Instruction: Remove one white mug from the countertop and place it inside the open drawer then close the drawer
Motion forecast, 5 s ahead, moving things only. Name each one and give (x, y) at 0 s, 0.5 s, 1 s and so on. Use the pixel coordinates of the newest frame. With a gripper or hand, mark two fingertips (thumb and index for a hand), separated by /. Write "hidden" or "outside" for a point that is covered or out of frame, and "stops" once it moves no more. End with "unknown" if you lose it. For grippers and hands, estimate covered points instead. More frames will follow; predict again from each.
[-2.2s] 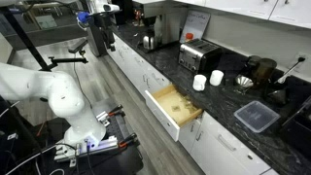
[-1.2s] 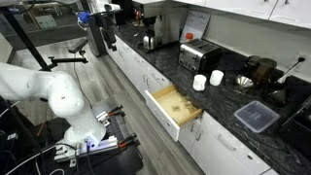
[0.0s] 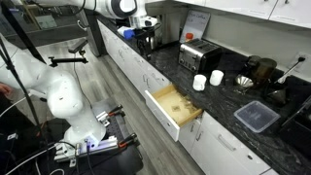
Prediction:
gripper: (149, 60)/(142, 56) (149, 59)/(142, 55) (161, 58)/(154, 55) (174, 64)/(166, 60) (183, 69)/(174, 64) (190, 71)/(180, 67) (191, 71)/(182, 67) (194, 71)/(184, 67) (199, 76)/(189, 72) (202, 76)/(192, 72) (202, 76)/(192, 72)

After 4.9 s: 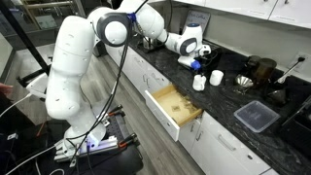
white mug: (199, 83) (199, 83) (199, 83) (199, 83) (199, 83) (198, 81) (197, 79) (196, 76) (194, 73) (190, 76) (186, 80)
gripper: (202, 76)/(192, 72) (201, 76)/(191, 72) (199, 78)/(190, 74) (198, 81)/(189, 76) (195, 81)/(191, 79) (194, 80)/(193, 79) (194, 78)/(194, 78) (194, 71)/(193, 71) (191, 70)/(190, 70) (185, 73)/(184, 73) (180, 80)/(179, 79)

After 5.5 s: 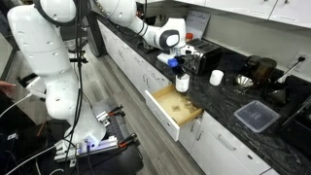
white mug: (182, 83) (180, 85) (177, 87) (174, 89) (171, 93) (171, 96) (170, 99) (171, 101) (173, 102) stops
human hand: (15, 86)/(12, 92) (14, 85)/(11, 90) (12, 83)/(9, 89) (11, 82)/(8, 87) (9, 77)/(7, 83) (12, 69)/(12, 76) (14, 60)/(17, 70) (18, 61)/(21, 68) (22, 62)/(26, 66) (20, 61)/(27, 61) (10, 56)/(20, 57)
gripper: (179, 81)/(178, 80) (179, 81)/(178, 81) (175, 84)/(175, 83) (172, 87)/(171, 86) (169, 90)/(168, 90) (168, 93)/(167, 92) (168, 97)/(167, 96) (170, 98)/(169, 97) (171, 100)/(170, 99) (172, 100)/(171, 99) (173, 100)/(170, 96)

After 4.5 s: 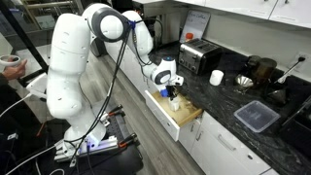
human hand: (19, 61)/(27, 60) (9, 56)/(19, 57) (11, 77)/(8, 82) (15, 79)/(11, 85) (14, 84)/(11, 90) (13, 84)/(10, 90) (12, 84)/(9, 90) (12, 83)/(8, 89) (14, 85)/(10, 90) (15, 86)/(11, 91) (16, 86)/(12, 91)
gripper: (172, 100)/(171, 99) (173, 99)/(170, 96) (174, 96)/(168, 89) (170, 86)/(163, 80) (163, 83)/(156, 77) (155, 87)/(149, 80) (148, 98)/(143, 90) (146, 104)/(141, 95) (147, 105)/(141, 97) stops

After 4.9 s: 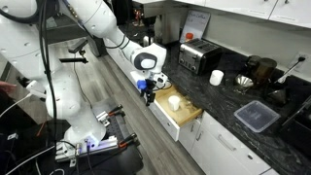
white mug: (174, 103) (174, 103) (174, 103) (174, 103) (174, 103) (174, 103) (175, 102) (176, 102) (178, 101) (181, 99) (183, 98)
wooden drawer with white front: (174, 110) (174, 110) (174, 110) (174, 110) (174, 110) (175, 110) (175, 109) (176, 109) (178, 108) (182, 106) (185, 105)
human hand: (17, 86)/(12, 91) (16, 85)/(11, 91) (14, 85)/(10, 90) (13, 84)/(9, 90) (12, 82)/(8, 88) (11, 81)/(8, 86) (10, 79)/(7, 85) (9, 78)/(6, 84) stops
gripper: (148, 105)/(142, 97) (149, 109)/(143, 100) (151, 112)/(145, 104) (155, 113)/(148, 105) (158, 112)/(152, 104) (158, 113)/(151, 105) (160, 112)/(153, 105) (162, 112)/(154, 105) (165, 110)/(157, 104) (170, 110)/(162, 103) (175, 108)/(167, 102)

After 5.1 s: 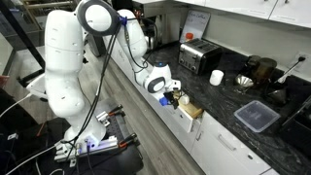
wooden drawer with white front: (186, 105) (188, 104) (189, 103) (191, 102) (192, 101) stops
human hand: (9, 77)/(5, 83) outside outside outside (6, 72)/(2, 78) (9, 74)/(4, 81) (10, 77)/(6, 83) (12, 80)/(9, 86) (12, 82)/(9, 88) stops
gripper: (175, 108)/(167, 102) (178, 107)/(170, 101) (180, 107)/(173, 100) (181, 106)/(174, 100) (183, 105)/(176, 99) (185, 105)/(177, 99) (185, 105)/(177, 99) (185, 105)/(177, 99) (183, 105)/(176, 99) (172, 106)/(165, 100) (168, 104)/(160, 98)

